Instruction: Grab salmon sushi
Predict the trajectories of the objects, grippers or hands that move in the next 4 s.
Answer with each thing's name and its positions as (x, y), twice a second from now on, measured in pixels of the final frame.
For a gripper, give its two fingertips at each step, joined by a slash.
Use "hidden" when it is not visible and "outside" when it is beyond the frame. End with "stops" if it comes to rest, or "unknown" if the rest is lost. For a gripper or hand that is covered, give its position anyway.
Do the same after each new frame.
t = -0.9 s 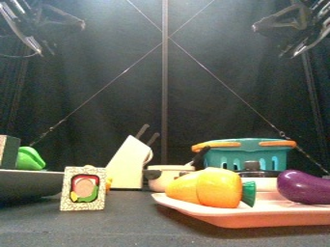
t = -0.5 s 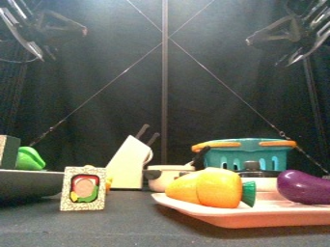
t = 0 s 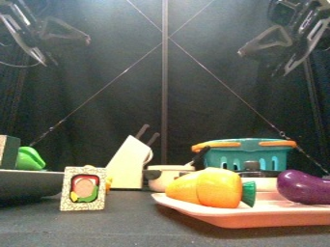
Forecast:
left gripper: (89, 39)/(88, 43) (87, 42)/(85, 46) (86, 43)/(84, 47) (85, 44)/(84, 49) (82, 51)/(81, 55) (80, 55)/(79, 59) stops
right gripper: (239, 52)/(241, 55) (238, 91)/(241, 94) (228, 112)/(231, 114) (218, 133)/(221, 133) (205, 153)/(205, 155) (199, 169)/(197, 168) (198, 180)/(196, 176) (192, 182)/(192, 178) (185, 178)/(186, 174)

